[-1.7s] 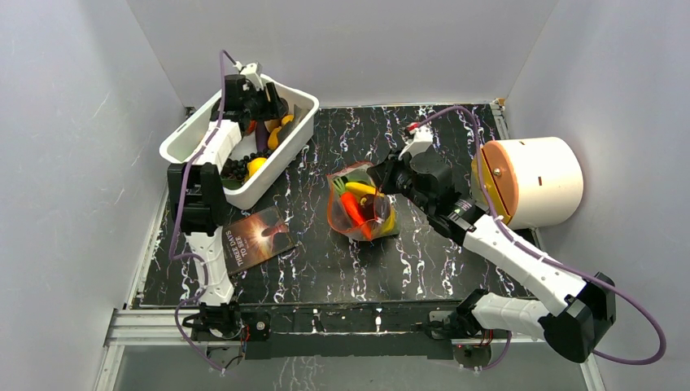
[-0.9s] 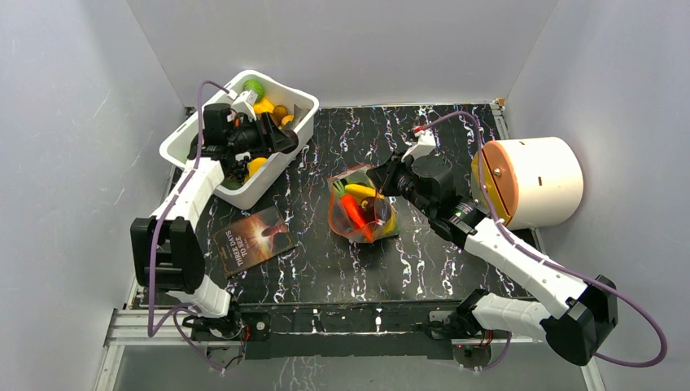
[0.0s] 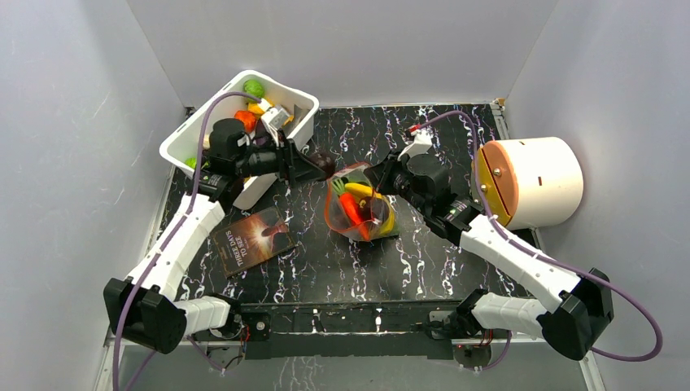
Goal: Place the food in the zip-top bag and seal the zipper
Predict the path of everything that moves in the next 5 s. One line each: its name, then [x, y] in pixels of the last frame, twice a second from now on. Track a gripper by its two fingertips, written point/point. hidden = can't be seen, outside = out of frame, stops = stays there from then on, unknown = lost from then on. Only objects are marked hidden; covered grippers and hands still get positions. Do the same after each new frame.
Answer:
dark purple round fruit: [322, 164] [337, 186] [343, 202] [342, 214] [343, 220] [347, 216] [350, 214] [349, 214] [348, 214] [346, 209] [343, 202]
robot's left gripper: [317, 165]/[324, 173] [335, 184]/[342, 192] [330, 176]/[346, 191] [317, 176]/[329, 184] [328, 189]/[328, 189] [331, 186]/[331, 186] [331, 182]/[331, 182] [329, 182]/[329, 182] [329, 183]/[329, 183] [318, 178]/[328, 181] [334, 187]/[335, 206]
robot's right gripper: [366, 170]/[366, 170] [364, 171]/[364, 171] [364, 171]/[364, 171] [364, 171]/[364, 171] [361, 171]/[361, 171] [365, 191]/[374, 183] [375, 230]/[380, 218] [374, 224]/[378, 215] [374, 224]/[378, 216] [379, 217]/[379, 217] [363, 221]/[363, 221]

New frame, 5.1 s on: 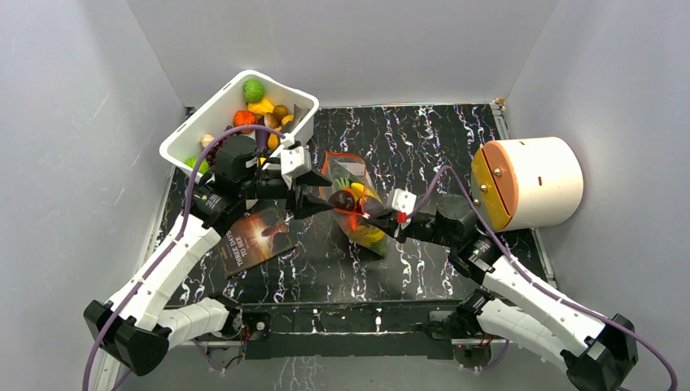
clear zip-top bag with orange zipper: [355, 204] [355, 210] [355, 215] [353, 214] [349, 216] stops
robot's left gripper: [333, 185]/[335, 204] [351, 208]/[347, 225] [361, 219]/[357, 230] [362, 221]/[362, 222] [362, 212]/[362, 212] stops
robot's right gripper: [364, 220]/[364, 220] [357, 226]/[357, 226] [356, 226]/[356, 226] [356, 223]/[356, 223] [365, 213]/[365, 213] [365, 214]/[366, 209] [357, 217]/[359, 209] [349, 214]/[351, 208] [361, 213]/[361, 213] [362, 222]/[364, 216] [353, 221]/[358, 208]

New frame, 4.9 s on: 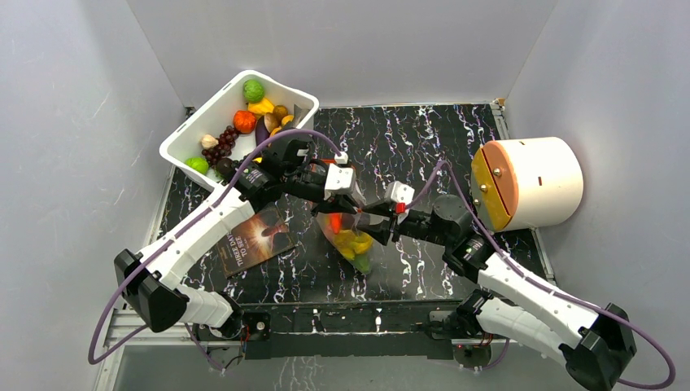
clear zip-top bag with orange zipper: [346, 216] [347, 215] [348, 217] [351, 223] [353, 227] stops
robot's right gripper: [356, 224]/[360, 212] [349, 221]/[356, 206] [354, 207]/[354, 207] [359, 221]/[359, 221] stops

